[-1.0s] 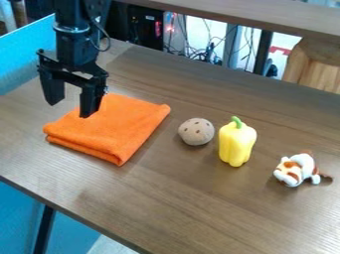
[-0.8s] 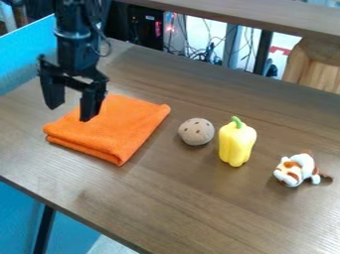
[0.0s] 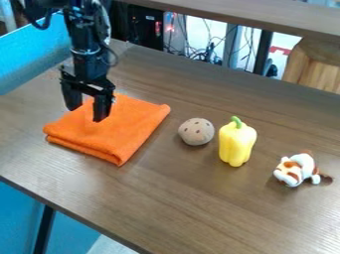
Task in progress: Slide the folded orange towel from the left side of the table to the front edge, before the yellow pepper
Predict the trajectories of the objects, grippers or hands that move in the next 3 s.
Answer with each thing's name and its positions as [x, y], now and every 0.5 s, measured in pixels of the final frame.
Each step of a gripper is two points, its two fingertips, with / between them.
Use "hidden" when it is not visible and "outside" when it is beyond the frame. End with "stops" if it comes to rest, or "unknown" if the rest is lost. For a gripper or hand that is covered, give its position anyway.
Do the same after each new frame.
folded orange towel: [108, 128] [107, 130] [100, 141] [111, 173] [159, 192] [184, 205] [199, 214]
black robot gripper: [73, 110]/[98, 121] [84, 117]/[110, 125] [69, 141]/[97, 151] [76, 169]/[106, 184] [125, 181]/[154, 199] [146, 183]/[179, 203] [159, 185]/[193, 206]

